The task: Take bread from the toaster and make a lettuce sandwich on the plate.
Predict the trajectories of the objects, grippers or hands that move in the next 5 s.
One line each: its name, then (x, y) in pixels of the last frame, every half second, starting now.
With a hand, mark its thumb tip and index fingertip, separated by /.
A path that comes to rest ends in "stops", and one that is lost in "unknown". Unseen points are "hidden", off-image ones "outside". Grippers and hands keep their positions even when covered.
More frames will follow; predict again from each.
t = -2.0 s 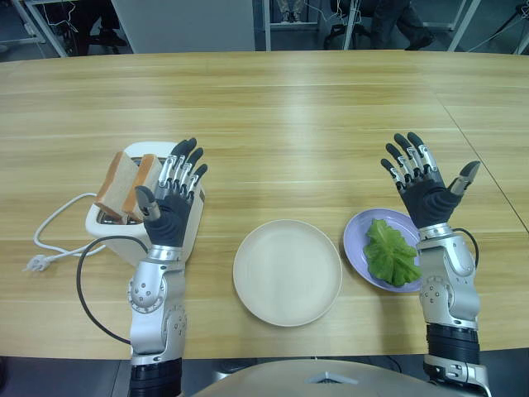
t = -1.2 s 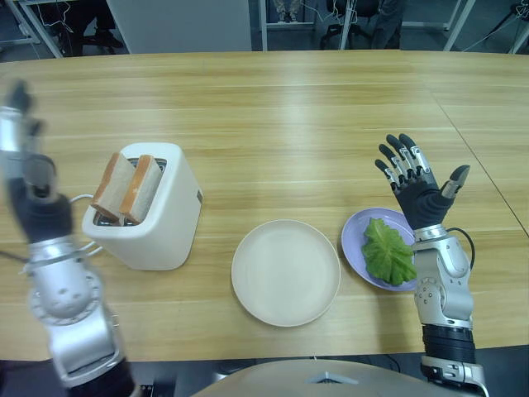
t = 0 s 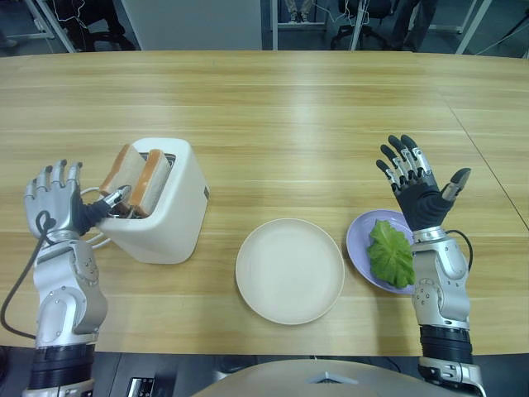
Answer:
white bread slice: (125, 182) (138, 175) (104, 141) (138, 95) (199, 96) (258, 198) (284, 284) (285, 271) stops
green lettuce leaf: (391, 255) (397, 257) (397, 257) (393, 254) (398, 249) (401, 247) (402, 248) (402, 246) (416, 240) (391, 233) (338, 226)
purple plate: (392, 250) (398, 253) (398, 253) (393, 250) (394, 249) (395, 248) (395, 248) (398, 246) (407, 245) stops
left robot hand: (128, 189)/(79, 164) (140, 182)/(109, 151) (88, 134)/(56, 122) (122, 83)/(64, 64) (180, 76)/(123, 54) (247, 177)/(216, 158) (282, 264)/(268, 247) (295, 246)/(283, 221) (298, 263)/(284, 226) (269, 223)/(245, 173) (189, 194)/(143, 147)
right robot hand: (469, 170)/(404, 136) (470, 172)/(403, 137) (377, 219)/(385, 165) (387, 248)/(390, 207) (397, 245)/(389, 214) (397, 227)/(386, 200) (398, 229)/(388, 204) (393, 265)/(394, 227) (405, 237)/(397, 214) (390, 238)/(373, 203) (339, 230)/(321, 192)

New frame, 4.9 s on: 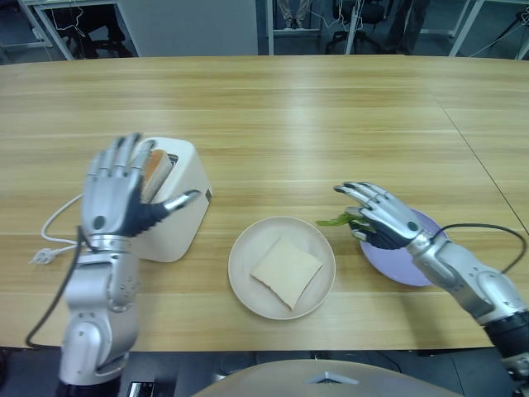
white bread slice: (287, 272) (287, 272) (290, 273) (293, 274) (293, 274) (293, 274) (293, 274) (293, 274) (287, 271) (281, 265) (277, 260)
white bread slice: (152, 184) (152, 184) (158, 181) (161, 168) (159, 141) (156, 113) (275, 203) (303, 254) (296, 260) (288, 256) (280, 254)
green lettuce leaf: (350, 222) (288, 241) (291, 263) (295, 276) (299, 275) (303, 274) (303, 274) (303, 274) (297, 270) (291, 265) (287, 261)
beige plate: (283, 268) (283, 268) (287, 271) (289, 272) (289, 271) (289, 270) (289, 270) (289, 270) (283, 267) (276, 263) (270, 259)
left robot hand: (198, 193)/(153, 142) (152, 198)/(103, 165) (169, 192)/(133, 163) (173, 175)/(146, 148) (159, 141)/(131, 115) (145, 107)/(117, 83) (266, 189)/(252, 170) (298, 235)/(294, 221) (290, 241)/(283, 228) (284, 242)/(270, 226) (254, 177)/(225, 112)
right robot hand: (352, 228)/(335, 188) (287, 239)/(266, 209) (290, 278)/(269, 240) (300, 295)/(279, 249) (318, 276)/(302, 224) (336, 258)/(325, 199) (362, 280)/(350, 200) (333, 356)/(298, 271) (318, 339)/(291, 275) (305, 318)/(282, 271) (296, 297)/(277, 263)

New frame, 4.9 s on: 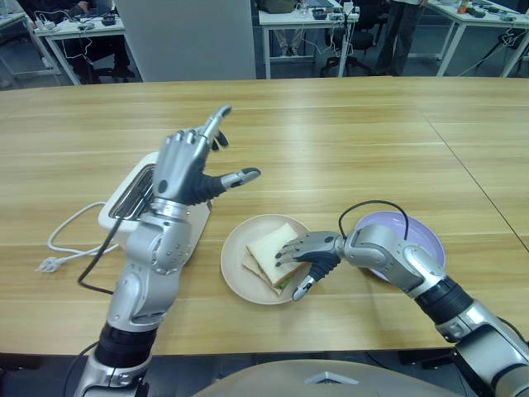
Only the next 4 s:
white bread slice: (276, 260) (279, 260) (281, 261) (284, 270) (287, 260) (290, 233) (293, 207) (296, 199) (299, 203)
white bread slice: (279, 254) (285, 253) (289, 252) (293, 260) (296, 250) (298, 224) (300, 199) (303, 191) (307, 196)
green lettuce leaf: (286, 261) (289, 261) (291, 262) (294, 271) (296, 261) (299, 235) (301, 209) (304, 202) (307, 207)
beige plate: (269, 259) (274, 258) (277, 259) (281, 267) (284, 256) (287, 230) (290, 203) (294, 195) (297, 199)
purple plate: (399, 247) (394, 241) (397, 240) (406, 249) (406, 250) (400, 243) (395, 236) (396, 238) (402, 247)
left robot hand: (259, 172)/(229, 108) (234, 194)/(211, 128) (233, 219)/(224, 169) (240, 299)/(247, 268) (243, 324)/(255, 299) (248, 288)/(257, 267) (252, 253)/(260, 235) (228, 226)/(239, 189) (184, 205)/(201, 134)
right robot hand: (294, 299)/(276, 264) (301, 290)/(280, 259) (322, 271)/(302, 241) (334, 309)/(317, 283) (328, 321)/(315, 299) (318, 288)/(308, 268) (308, 254)/(301, 238) (363, 220)/(335, 192) (461, 185)/(397, 135)

